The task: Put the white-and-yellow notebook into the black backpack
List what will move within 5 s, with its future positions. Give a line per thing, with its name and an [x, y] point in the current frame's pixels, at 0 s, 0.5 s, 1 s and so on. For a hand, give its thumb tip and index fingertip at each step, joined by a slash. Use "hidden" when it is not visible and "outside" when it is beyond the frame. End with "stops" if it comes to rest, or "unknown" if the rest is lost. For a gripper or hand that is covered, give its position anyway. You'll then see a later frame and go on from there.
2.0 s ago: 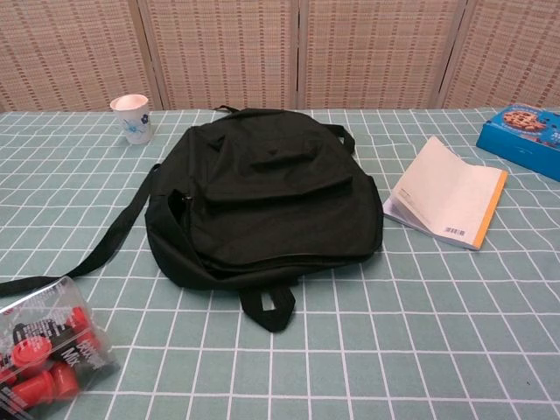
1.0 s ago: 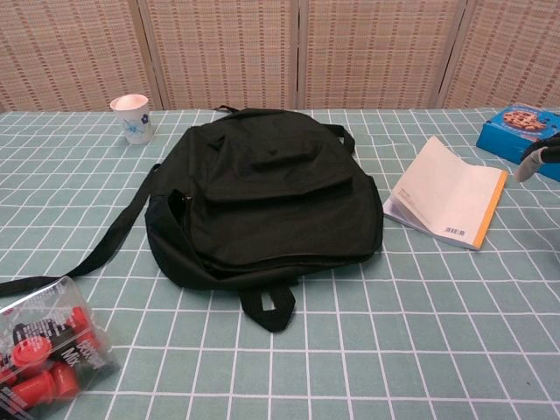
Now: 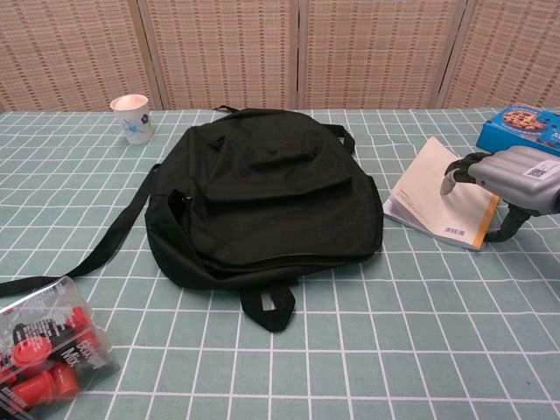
white-and-yellow notebook: [446, 196] [428, 188] [411, 180] [411, 177] [440, 136] [494, 72] [529, 44] [542, 51] [547, 55] [548, 56] [555, 54]
left robot hand: outside outside outside outside outside outside [78, 195]/[145, 119] [164, 221]/[224, 164] [185, 221]/[235, 175] [177, 230]/[230, 187] [183, 249]/[248, 192]
right robot hand: [482, 237]/[443, 193] [458, 219]/[423, 185] [435, 198]/[425, 186] [435, 192]/[437, 186] [469, 134]/[471, 118] [543, 52]/[551, 27] outside outside outside outside outside

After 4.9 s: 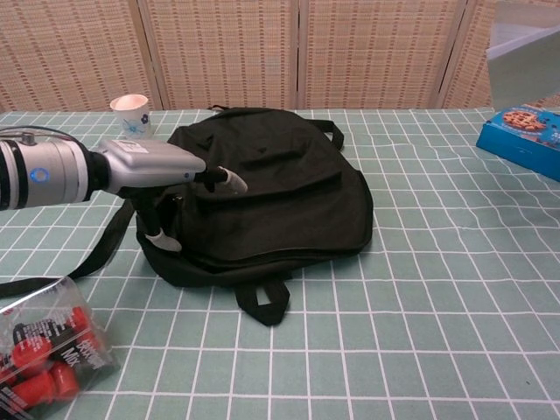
white-and-yellow notebook: [554, 54] [558, 52] [558, 50] [558, 50] [558, 49] [558, 41] [558, 33] [521, 42] [474, 63] [418, 92] [335, 126]
black backpack: [254, 199] [254, 199] [254, 199] [254, 199] [254, 199] [253, 199] [248, 199] [245, 192] [243, 181] [242, 175] [239, 173]
left robot hand: [180, 249]/[246, 190] [196, 252]/[256, 200] [211, 267]/[278, 205] [213, 255]/[270, 197] [221, 242]/[264, 191] [226, 221]/[256, 188] [218, 186]/[240, 171] [204, 111]/[211, 90] [191, 84]/[193, 63] [193, 71]/[191, 54] [190, 64]/[187, 49]
right robot hand: outside outside outside outside outside outside outside outside outside [480, 73]/[486, 44] [392, 110]/[393, 81]

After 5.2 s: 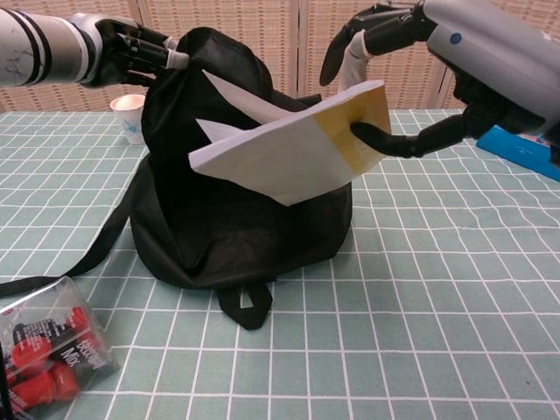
white-and-yellow notebook: [296, 142] [324, 112] [324, 86] [264, 135] [230, 171] [239, 202] [244, 212] [241, 204] [240, 203] [243, 207] [245, 207]
black backpack: [238, 172] [229, 171] [229, 169] [231, 163] [228, 160] [222, 159] [216, 159] [216, 157] [216, 157] [217, 157] [222, 160]
left robot hand: [188, 60]/[185, 46] [178, 60]/[175, 47] [178, 55]/[175, 47] [181, 44]/[176, 40] [169, 41]/[165, 37] [156, 41]/[153, 37] [148, 42]/[145, 37] [147, 43]/[145, 38] [145, 45]/[143, 39] [145, 49]/[143, 41] [165, 51]/[162, 44]
right robot hand: [351, 128]/[350, 99] [390, 96]/[391, 63] [395, 71]/[400, 35] [324, 117]/[322, 90] [281, 154]/[277, 135] [286, 190]/[283, 181] [288, 199]/[284, 196] [283, 192]/[277, 186] [287, 192]/[269, 169] [316, 199]/[256, 123] [396, 159]/[328, 50]

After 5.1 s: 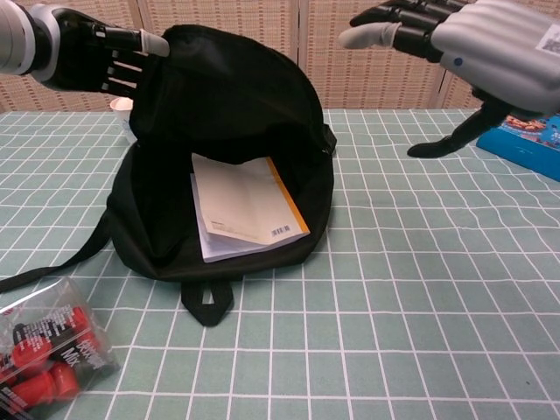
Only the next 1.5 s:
black backpack: [222, 161] [223, 187] [229, 198] [229, 198]
left robot hand: [168, 51]/[165, 45] [190, 69]/[210, 81] [162, 95]/[176, 62] [55, 106]/[74, 65]
right robot hand: [408, 152]/[339, 39] [467, 100]/[477, 0] [502, 106]/[516, 0] [558, 153]/[549, 63]

